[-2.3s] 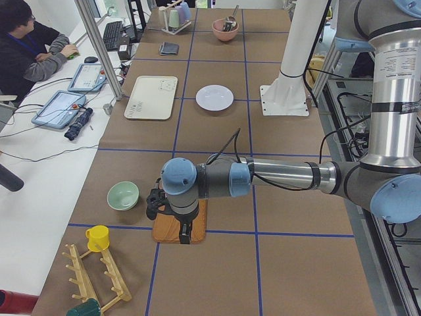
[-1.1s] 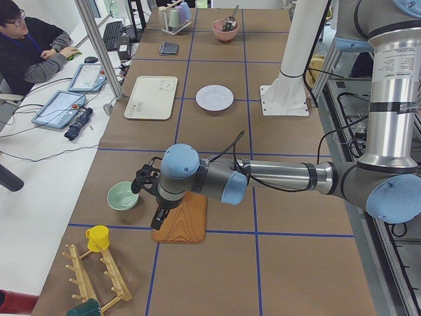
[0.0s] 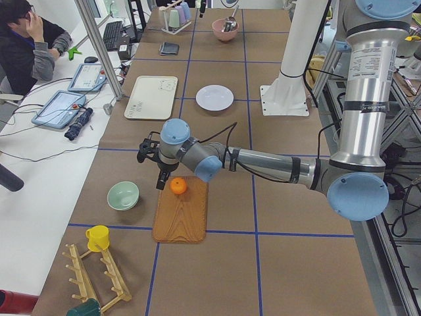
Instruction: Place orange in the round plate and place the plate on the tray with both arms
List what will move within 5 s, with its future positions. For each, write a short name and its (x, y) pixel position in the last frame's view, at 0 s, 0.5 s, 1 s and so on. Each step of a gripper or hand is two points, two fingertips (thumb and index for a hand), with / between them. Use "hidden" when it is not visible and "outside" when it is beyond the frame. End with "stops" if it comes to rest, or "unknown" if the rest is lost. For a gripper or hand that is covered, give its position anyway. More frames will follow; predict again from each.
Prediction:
orange: (178, 186) (178, 186) (179, 187) (180, 187) (180, 187) (181, 187) (180, 155) (184, 126) (199, 106) (212, 95) (217, 94)
human hand on the left: (27, 22)/(30, 13) (32, 24)/(36, 16) (29, 24)/(33, 19) (23, 25)/(26, 21) (23, 29)/(24, 26) (24, 32)/(22, 31) (23, 33)/(22, 30) stops
robot's left gripper: (160, 187)/(167, 168) (171, 186)/(177, 169) (170, 192)/(177, 176) (170, 196)/(177, 181) (172, 197)/(179, 182) (175, 193)/(181, 181) (176, 165)/(182, 153) (178, 130)/(181, 118) (195, 109)/(196, 100) (214, 101)/(214, 92) (217, 102)/(216, 93)
robot's right gripper: (200, 18)/(200, 12) (201, 22)/(201, 16) (201, 23)/(201, 17) (201, 23)/(201, 17) (201, 23)/(201, 17) (201, 23)/(201, 17) (200, 23)/(200, 17) (198, 24)/(197, 19) (197, 34)/(194, 29) (200, 43)/(195, 38) (201, 46)/(196, 41)

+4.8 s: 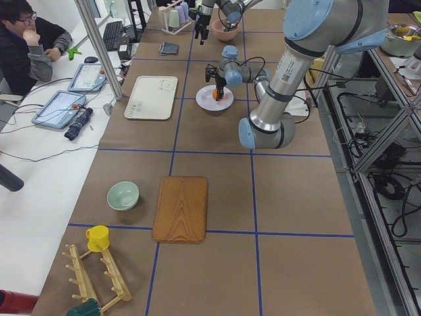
human hand on the left: (25, 33)/(28, 29) (20, 34)/(22, 28) (15, 34)/(15, 28) (11, 35)/(9, 27) (13, 33)/(9, 28) stops
robot's left gripper: (217, 101)/(217, 93) (214, 103)/(214, 93) (202, 99)/(203, 87) (170, 123)/(177, 111) (148, 189)/(158, 172) (143, 242)/(155, 218) (149, 252)/(159, 227) (149, 253)/(160, 228) (150, 253)/(160, 228) stops
robot's right gripper: (201, 46)/(196, 40) (201, 47)/(196, 41) (203, 48)/(197, 43) (206, 54)/(204, 49) (212, 62)/(213, 58) (219, 72)/(223, 71) (221, 87)/(227, 86) (220, 90)/(226, 89) (221, 92)/(224, 91) stops

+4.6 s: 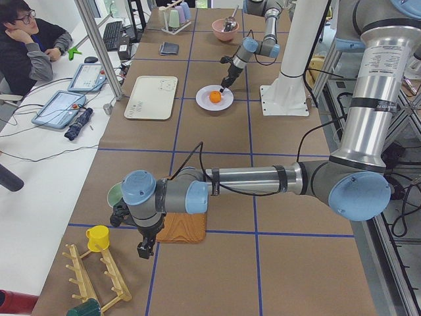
orange: (215, 97) (215, 97) (215, 96) (210, 97) (203, 97) (197, 92) (189, 86) (175, 84) (159, 90) (155, 93) (152, 96)
white round plate: (214, 97) (214, 97) (214, 97) (212, 95) (207, 91) (201, 86) (192, 80) (179, 79) (162, 84) (159, 89) (157, 93)
robot's left gripper: (150, 254)/(161, 229) (152, 255)/(162, 230) (153, 255)/(163, 230) (153, 255)/(163, 230) (152, 254)/(163, 230) (152, 254)/(162, 229) (152, 254)/(163, 229) (156, 247)/(162, 222) (161, 239)/(164, 214) stops
robot's right gripper: (220, 93)/(223, 92) (220, 94)/(222, 93) (221, 92)/(223, 91) (217, 85)/(219, 85) (208, 77)/(208, 77) (202, 72)/(202, 72) (196, 67)/(196, 67) (182, 64)/(182, 65) (165, 71)/(165, 71) (153, 79)/(154, 79) (158, 82)/(160, 81)

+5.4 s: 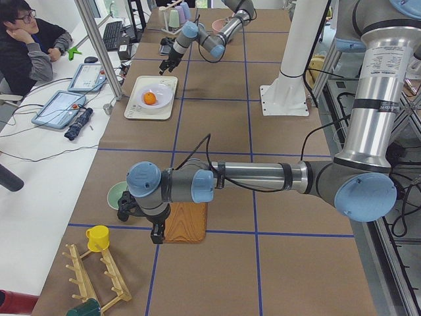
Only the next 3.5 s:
robot's left gripper: (162, 238)/(166, 213) (168, 235)/(171, 210) (179, 229)/(183, 204) (183, 230)/(187, 206) (186, 232)/(189, 207) (188, 232)/(191, 207) stops
robot's right gripper: (161, 76)/(169, 73) (168, 57)/(173, 51) (182, 24)/(182, 17) (203, 5)/outside (214, 1)/outside stops

